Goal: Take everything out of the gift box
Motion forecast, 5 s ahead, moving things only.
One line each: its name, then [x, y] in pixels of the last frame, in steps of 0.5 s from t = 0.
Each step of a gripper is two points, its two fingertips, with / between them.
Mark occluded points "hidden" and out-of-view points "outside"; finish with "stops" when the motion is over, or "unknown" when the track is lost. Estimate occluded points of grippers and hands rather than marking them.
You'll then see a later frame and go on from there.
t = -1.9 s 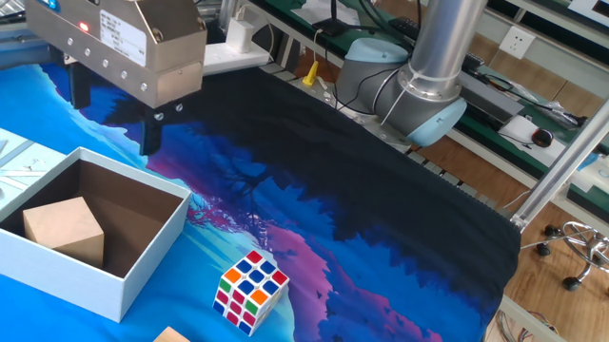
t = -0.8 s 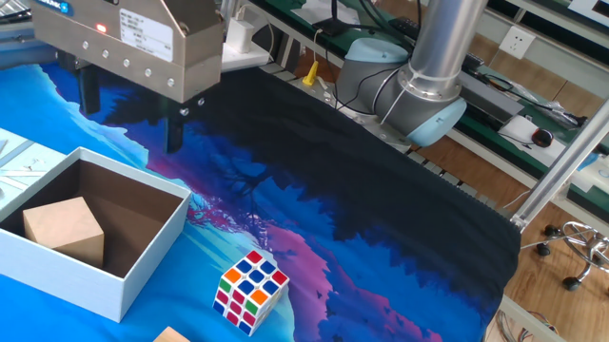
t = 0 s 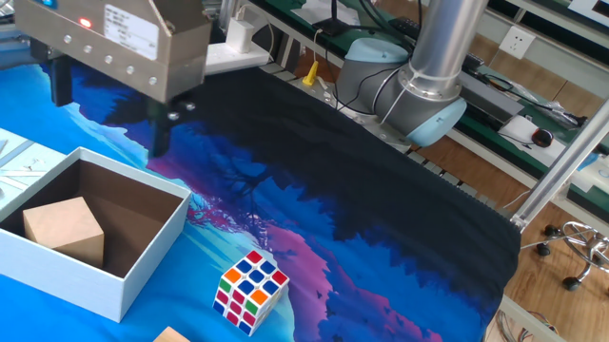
robot gripper: [63, 105]/[157, 157] [62, 109]/[133, 153] [63, 114]/[111, 149] [67, 121]/[95, 143] [70, 132]/[91, 152] [63, 146]/[94, 179] [57, 162]/[95, 206] [57, 186]/[89, 229] [64, 192]/[102, 239] [70, 191]/[114, 241] [69, 191]/[113, 243]

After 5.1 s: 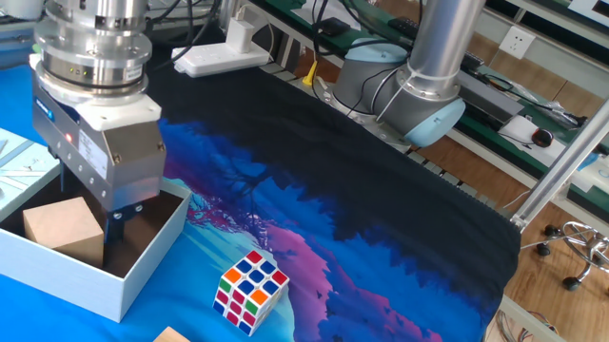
wooden cube: [66, 237] [66, 237] [66, 237] [64, 237] [63, 237] [66, 233] [87, 205] [159, 186] [237, 192] [252, 199] [251, 207]
robot gripper: [69, 192]/[112, 244] [60, 193]/[99, 247] [51, 198]/[83, 252] [52, 209]/[74, 254] [52, 214]/[70, 255] [55, 208]/[72, 249] [74, 172]/[97, 214] [144, 149]/[174, 192] [224, 158]/[254, 200] [239, 168]/[269, 209] [236, 179]/[266, 218]

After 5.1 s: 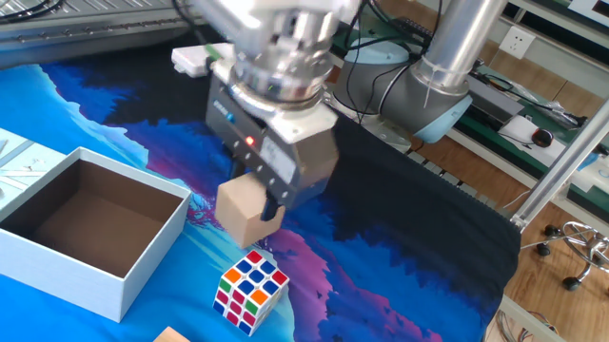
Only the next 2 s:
wooden cube: [250, 209] [241, 220] [236, 240] stops
robot gripper: [236, 181]/[265, 220] [226, 194]/[257, 231] [220, 210]/[263, 245] [214, 185]/[259, 220] [164, 157]/[203, 188]

